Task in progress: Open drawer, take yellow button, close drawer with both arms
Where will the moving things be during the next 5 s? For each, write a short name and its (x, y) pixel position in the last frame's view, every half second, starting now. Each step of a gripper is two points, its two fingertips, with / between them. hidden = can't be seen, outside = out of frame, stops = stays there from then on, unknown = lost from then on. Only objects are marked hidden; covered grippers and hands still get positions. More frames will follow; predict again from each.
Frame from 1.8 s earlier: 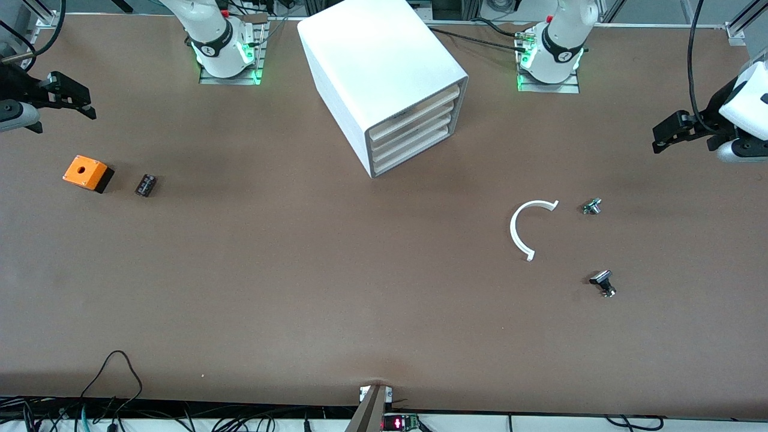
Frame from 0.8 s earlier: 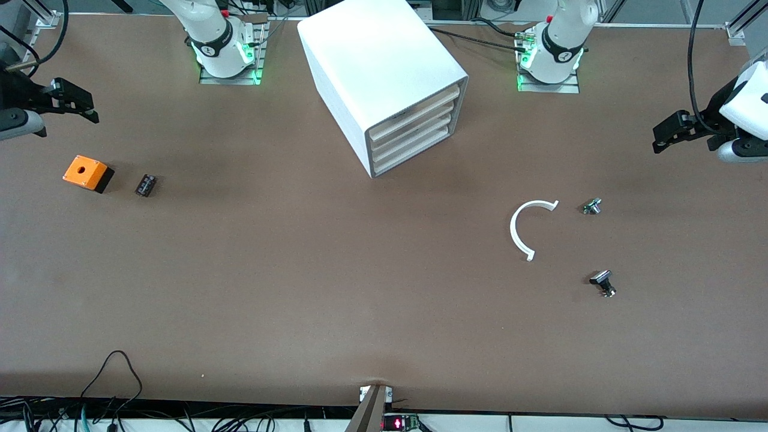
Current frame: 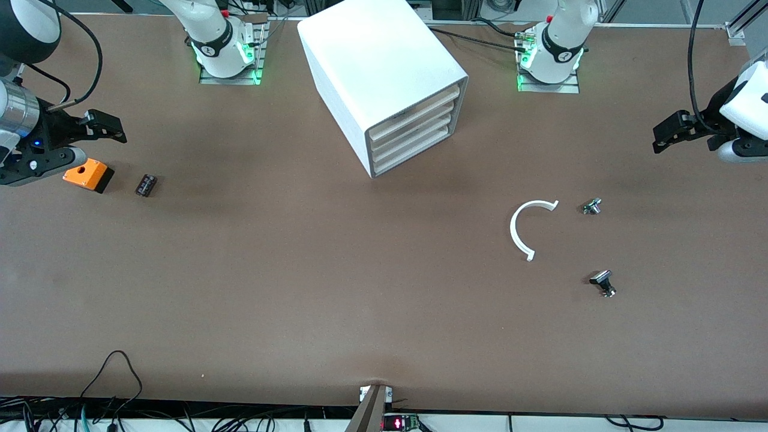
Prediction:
robot's left gripper: (657, 148)/(708, 146) (657, 148)/(708, 146) (657, 148)/(708, 146) (656, 148)/(707, 146) (656, 148)/(707, 146) (656, 148)/(707, 146) (650, 148)/(701, 147) (634, 146)/(685, 147) (603, 141)/(652, 146) (554, 134)/(596, 143) (505, 128)/(539, 139)
robot's right gripper: (80, 153)/(122, 139) (80, 153)/(123, 140) (82, 154)/(124, 140) (79, 160)/(123, 145) (81, 164)/(124, 149) (81, 164)/(124, 149) (85, 165)/(128, 149) (100, 172)/(140, 155) (142, 189)/(180, 169) (156, 203)/(194, 181) (179, 208)/(215, 184)

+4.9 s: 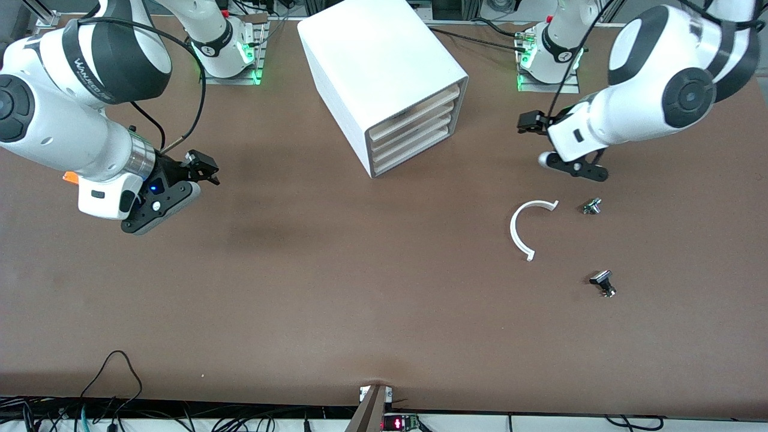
white top drawer: (395, 77) (395, 77) (395, 77) (395, 77) (395, 77) (395, 77) (395, 77) (395, 77) (407, 98) (418, 114) (428, 127)
yellow push button with black body: hidden hidden hidden hidden hidden hidden hidden hidden (415, 125) (425, 140) (436, 153)
robot's left gripper: (523, 129)/(559, 140) (476, 127)/(507, 138) (457, 129)/(482, 141) (442, 122)/(465, 135) (430, 107)/(449, 118) (424, 102)/(442, 112) (427, 103)/(437, 109) (429, 104)/(435, 108) (443, 122)/(449, 126) (455, 139)/(462, 142) (464, 152)/(470, 154)
robot's right gripper: (176, 206)/(213, 182) (181, 209)/(218, 184) (215, 208)/(248, 179) (260, 196)/(290, 162) (288, 188)/(313, 154) (303, 181)/(324, 146) (306, 180)/(326, 145) (303, 183)/(324, 148) (303, 184)/(323, 148) (308, 185)/(325, 148) (326, 183)/(339, 146)

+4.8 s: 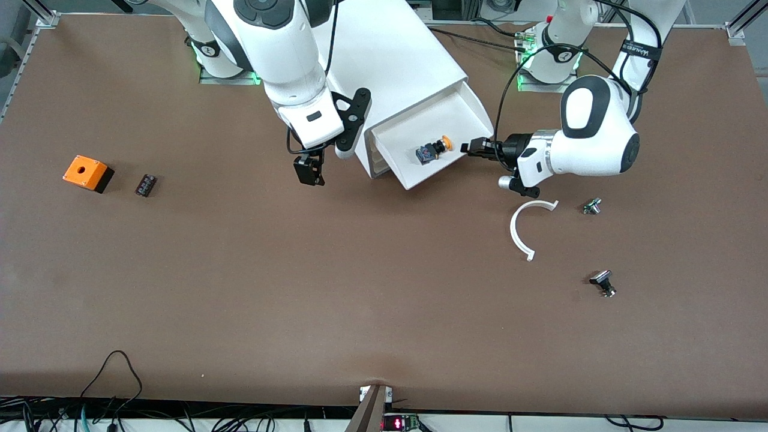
white top drawer: (426, 124) (431, 131) (435, 138) stops
yellow push button with black body: (433, 150) (439, 158) (444, 165) (448, 170) (448, 170) (448, 170) (448, 170) (448, 170) (448, 168) (449, 166) (422, 170)
robot's left gripper: (462, 149)/(468, 152) (471, 159)/(478, 161) (479, 172)/(493, 175) (532, 173)/(562, 183) (582, 163)/(620, 173) (627, 147)/(671, 151) (648, 137)/(699, 133) (658, 134)/(710, 130) (670, 140)/(722, 132) stops
robot's right gripper: (319, 184)/(334, 148) (358, 161)/(366, 124) (390, 154)/(389, 119) (412, 155)/(403, 120) (425, 171)/(415, 138) (434, 178)/(422, 147) (440, 190)/(427, 160) (444, 185)/(431, 156) (444, 182)/(433, 160) (444, 178)/(437, 166) (425, 178)/(419, 164)

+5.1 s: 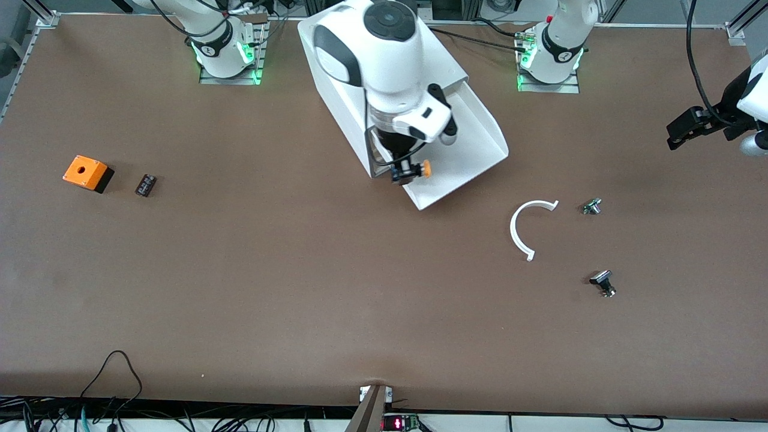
yellow push button with black body: (412, 172) (366, 197) (310, 237) (254, 246) (194, 227) (180, 216) (184, 209) (187, 202) stops
robot's right gripper: (405, 183)/(401, 168) (354, 207)/(357, 190) (293, 241)/(303, 226) (234, 251)/(247, 238) (170, 231)/(180, 217) (158, 205)/(167, 193) (175, 204)/(182, 192) (157, 211)/(172, 185) (151, 222)/(171, 191) (166, 214)/(195, 188) (163, 209)/(199, 189)

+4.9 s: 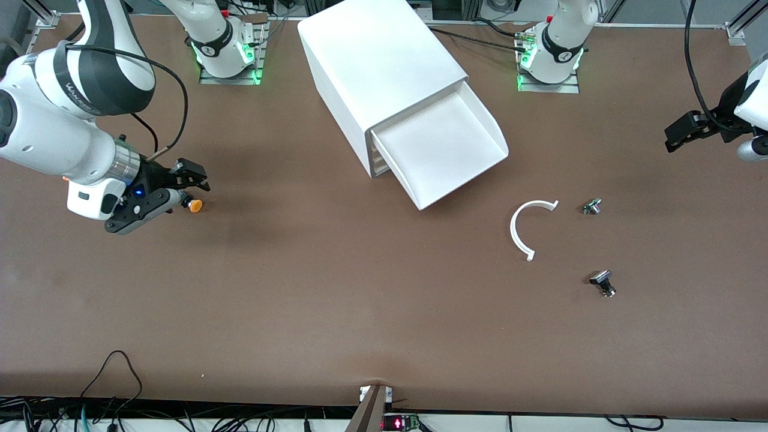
robot's right gripper: (170, 209)/(205, 189) (108, 209)/(150, 193) (75, 192)/(121, 177) (59, 181)/(108, 166) (60, 183)/(108, 168) (58, 176)/(107, 164) (36, 170)/(86, 161) (21, 157)/(72, 149) (24, 158)/(75, 150) (33, 162)/(82, 155) (34, 158)/(82, 150)

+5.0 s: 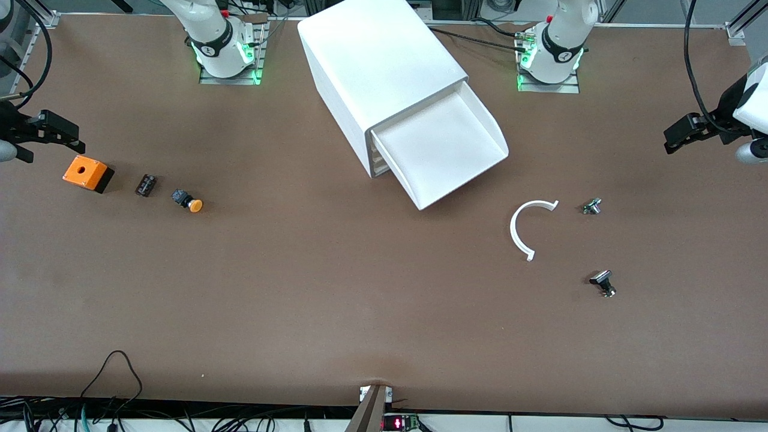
robot's left gripper: (669, 149)/(721, 140) (669, 149)/(721, 140) (669, 149)/(721, 140) (669, 149)/(720, 141) (661, 150)/(713, 142) (645, 146)/(693, 141) (628, 147)/(675, 144) (618, 156)/(662, 152) (577, 160)/(619, 151) (521, 199)/(557, 183) (467, 213)/(498, 197)
robot's right gripper: (34, 158)/(82, 150) (39, 153)/(86, 145) (45, 154)/(92, 145) (39, 154)/(87, 145) (40, 153)/(88, 143) (51, 153)/(99, 141) (51, 153)/(99, 141) (48, 151)/(97, 139) (47, 145)/(96, 134) stops

